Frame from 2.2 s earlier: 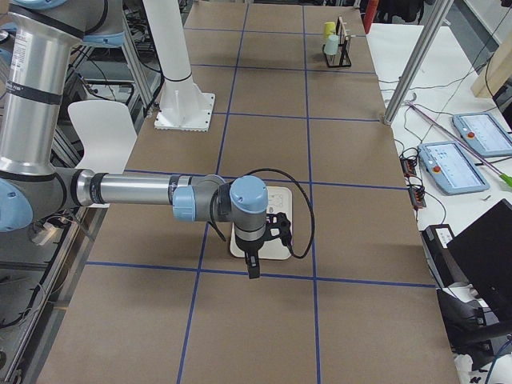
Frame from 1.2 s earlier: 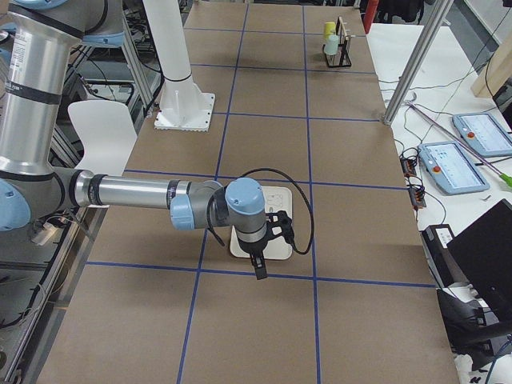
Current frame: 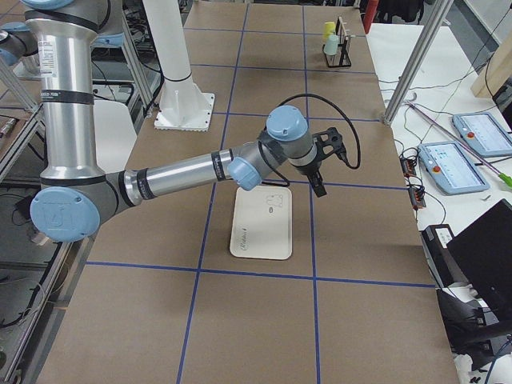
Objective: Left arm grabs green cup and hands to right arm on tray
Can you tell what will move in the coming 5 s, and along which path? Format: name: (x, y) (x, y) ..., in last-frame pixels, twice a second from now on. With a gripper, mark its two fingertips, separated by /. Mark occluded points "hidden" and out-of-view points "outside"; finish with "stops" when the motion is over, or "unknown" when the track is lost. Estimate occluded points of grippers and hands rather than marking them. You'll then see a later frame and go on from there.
pale green cup: (331, 45) (331, 45) (331, 45) (331, 45) (331, 45) (331, 45) (331, 44) (329, 32) (327, 19) (322, 14) (316, 16)
robot's left gripper: outside/(318, 3) (328, 23)/(323, 28) (332, 33)/(328, 40) (333, 38)/(329, 46) (334, 39)/(331, 47) (334, 40)/(331, 48) (334, 41)/(331, 46) (337, 32)/(334, 38) (333, 16)/(330, 21) (327, 6)/(326, 10) (322, 14)/(322, 14)
robot's right gripper: (312, 169)/(322, 194) (314, 147)/(322, 170) (314, 142)/(321, 164) (314, 142)/(321, 164) (314, 142)/(321, 164) (314, 142)/(321, 164) (314, 142)/(321, 163) (314, 141)/(321, 163) (314, 140)/(321, 162) (314, 125)/(321, 147) (311, 96)/(317, 119)

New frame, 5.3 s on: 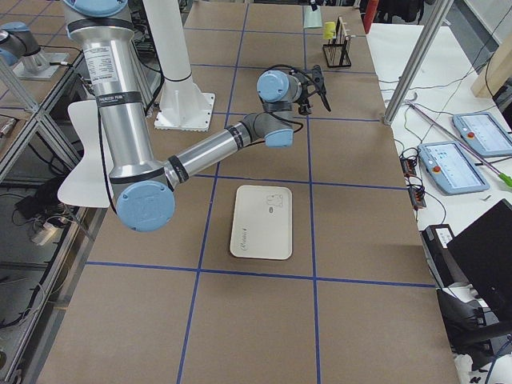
pale green cup: (312, 17) (298, 13) (284, 10) (274, 11) (270, 12) (266, 13) stops
robot's left gripper: (313, 16)/(314, 14) (299, 14)/(299, 6) (288, 12)/(288, 1) (278, 14)/(278, 2) (270, 15)/(270, 3) (268, 17)/(268, 6) (266, 19)/(266, 7) (265, 20)/(264, 8) (264, 19)/(264, 7) (264, 19)/(264, 7) (265, 19)/(264, 2)
robot's right gripper: (304, 80)/(310, 104) (283, 51)/(290, 75) (266, 21)/(273, 43) (260, 6)/(265, 27) (259, 4)/(264, 25) (261, 2)/(266, 23) (263, 0)/(268, 21) (264, 1)/(268, 17) (264, 2)/(268, 17) (265, 4)/(267, 14) (266, 8)/(266, 9)

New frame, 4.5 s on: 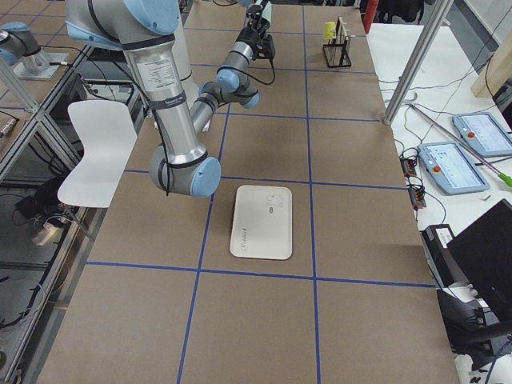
pale green cup: (264, 14) (266, 15) (270, 18) (288, 39) (304, 61) (309, 91) (310, 117) (298, 135) (285, 153) (279, 172) (272, 191)
robot's left gripper: (264, 19)/(264, 7) (265, 19)/(264, 3) (270, 18)/(268, 1) (275, 24)/(274, 9) (283, 38)/(282, 28) (288, 46)/(288, 45) (296, 42)/(294, 48) (297, 20)/(292, 30) (295, 2)/(290, 13) (285, 2)/(282, 11) outside
robot's right gripper: (265, 3)/(267, 15) (266, 8)/(266, 9) (268, 10)/(269, 11) (287, 25)/(287, 27) (307, 56)/(307, 57) (319, 88)/(319, 89) (313, 110)/(313, 111) (300, 128)/(300, 129) (282, 147)/(282, 148) (271, 165)/(271, 166) (268, 183)/(268, 184)

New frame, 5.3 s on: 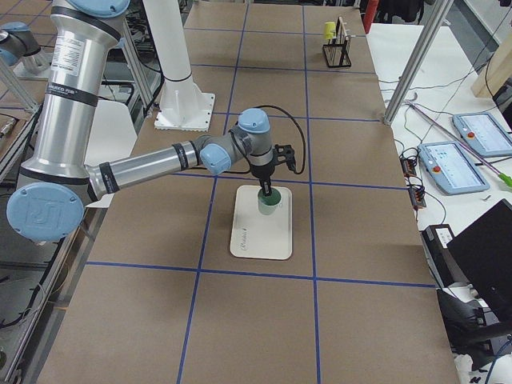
robot's right gripper: (268, 194)/(268, 195) (266, 204)/(267, 205) (268, 204)/(268, 205) (272, 196)/(273, 203) (278, 182)/(282, 201) (282, 199)/(289, 219) (268, 230)/(275, 255) (247, 248)/(251, 275) (244, 252)/(246, 280) stops

